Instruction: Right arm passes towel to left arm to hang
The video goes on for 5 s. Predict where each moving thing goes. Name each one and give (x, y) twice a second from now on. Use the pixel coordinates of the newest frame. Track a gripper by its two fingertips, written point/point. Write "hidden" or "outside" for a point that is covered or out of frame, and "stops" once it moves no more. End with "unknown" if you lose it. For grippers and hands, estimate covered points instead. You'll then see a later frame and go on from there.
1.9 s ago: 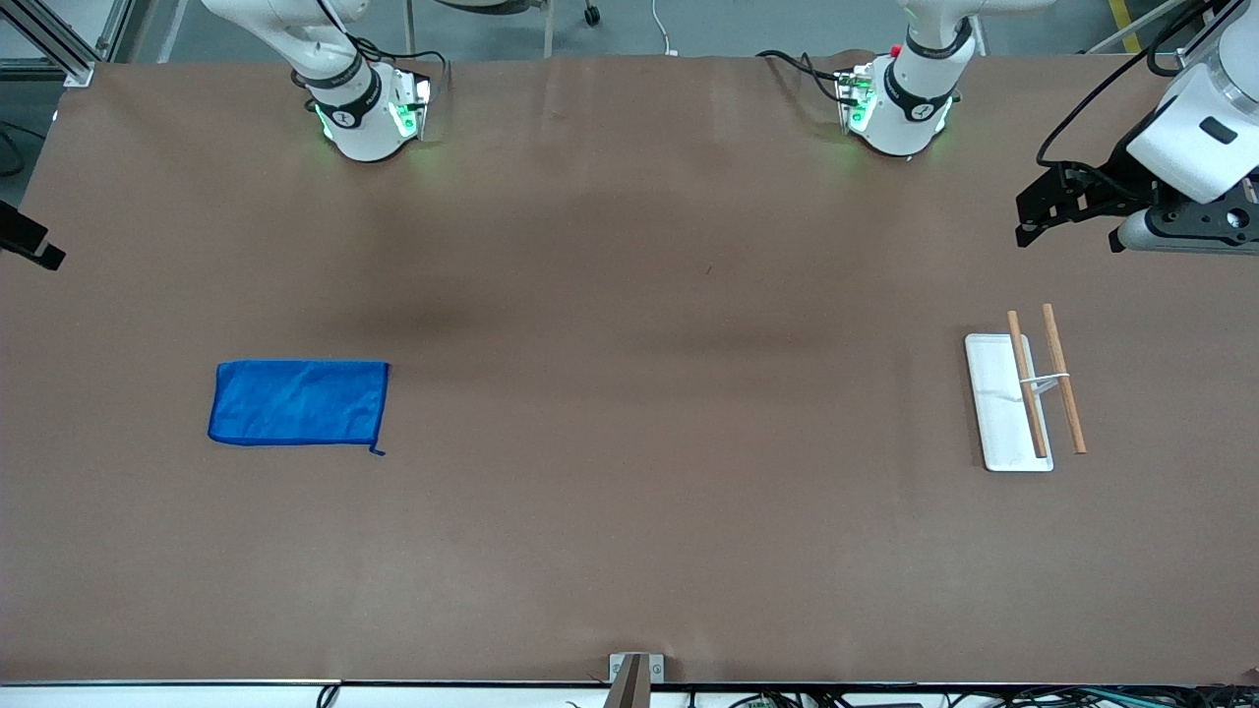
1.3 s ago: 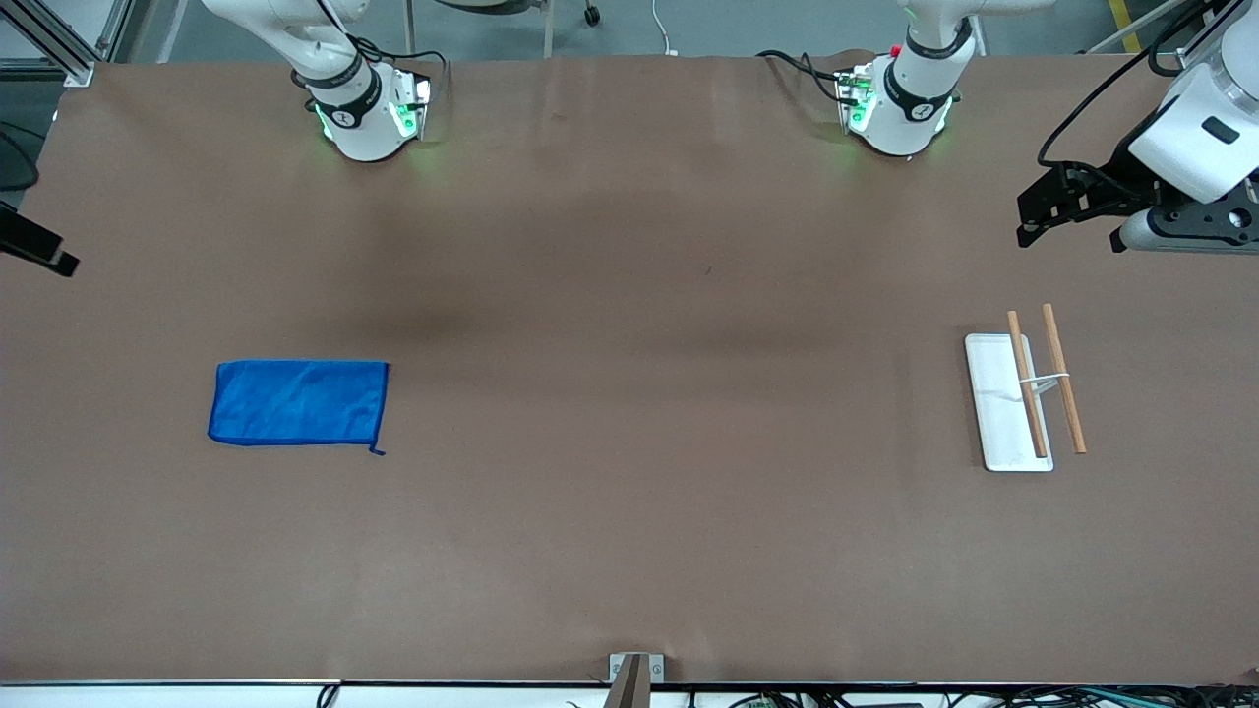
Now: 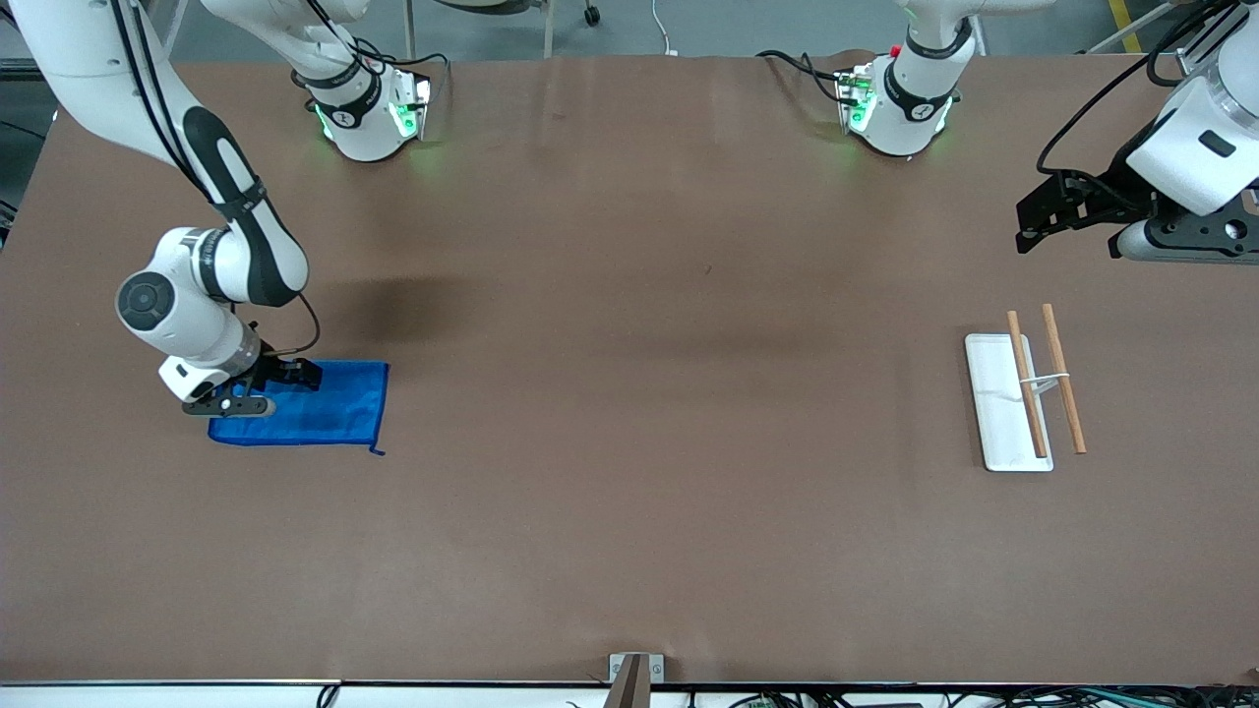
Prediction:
blue towel: (299, 403) (299, 403) (303, 399) (308, 393) (326, 375) (406, 349) (518, 293) (630, 237) (699, 200) (724, 190) (730, 191)
robot's left gripper: (1022, 246)/(1107, 250) (1021, 247)/(1105, 252) (1021, 247)/(1105, 252) (1021, 247)/(1105, 252) (1022, 247)/(1106, 252) (1020, 250)/(1104, 254) (994, 271)/(1075, 273) (924, 241)/(993, 265) (879, 203)/(918, 235) (816, 165)/(836, 192) (777, 178)/(783, 199)
robot's right gripper: (262, 386)/(312, 385) (276, 388)/(322, 386) (287, 392)/(315, 392) (296, 376)/(302, 376) (315, 355)/(322, 354) (394, 332)/(400, 330) (527, 288)/(532, 286) (648, 217)/(652, 214) (693, 182)/(695, 178) (726, 165)/(727, 162) (730, 166)/(731, 163)

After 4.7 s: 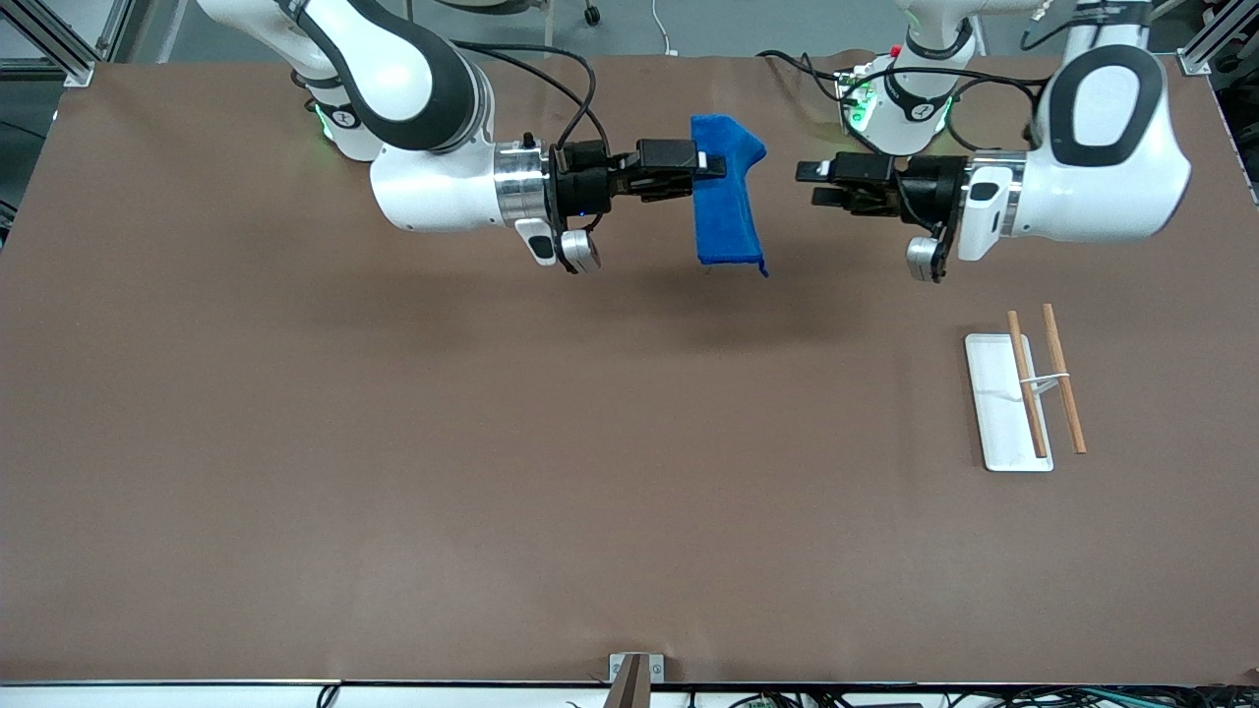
blue towel: (730, 191) (730, 191) (730, 191) (730, 192) (732, 195) (733, 198) (744, 231) (806, 295) (933, 332) (1051, 387) (1041, 385)
robot's left gripper: (798, 172)/(813, 194) (775, 189)/(771, 209) (733, 201)/(724, 220) (751, 207)/(739, 226) (753, 212)/(742, 229) (747, 222)/(744, 227) (769, 231)/(769, 232) (831, 251)/(831, 252) (998, 308)/(998, 309) (1109, 357)/(1110, 357) (1161, 353)/(1162, 353)
robot's right gripper: (729, 166)/(730, 163) (730, 167)/(732, 164) (731, 166)/(733, 163) (732, 166)/(733, 163) (732, 166)/(733, 163) (732, 166)/(733, 163) (729, 172)/(732, 166) (651, 257)/(662, 237) (536, 340)/(558, 325) (383, 358)/(415, 340) (208, 353)/(259, 338)

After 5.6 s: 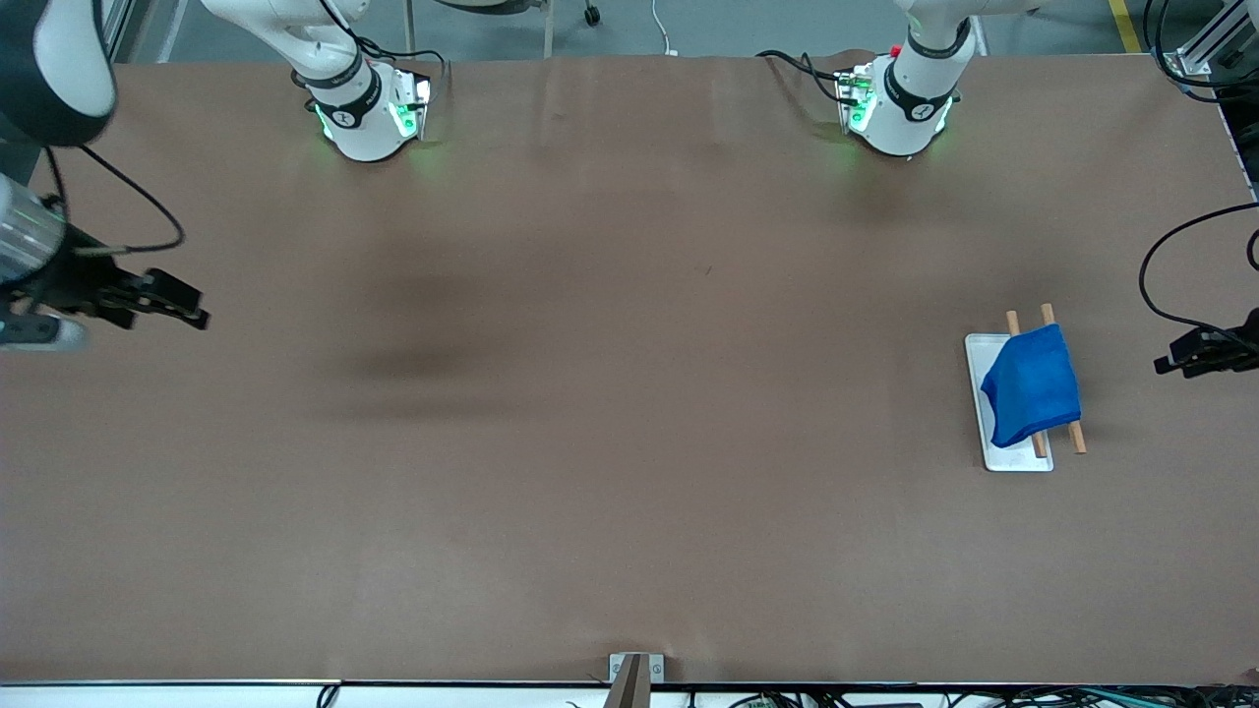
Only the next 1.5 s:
robot's left gripper: (1159, 367)/(1181, 371) (1163, 387)/(1226, 396) (1119, 321)/(1194, 331) (1098, 239)/(1186, 252)
robot's right gripper: (137, 322)/(204, 323) outside/(74, 292) outside/(64, 260) outside/(63, 260)

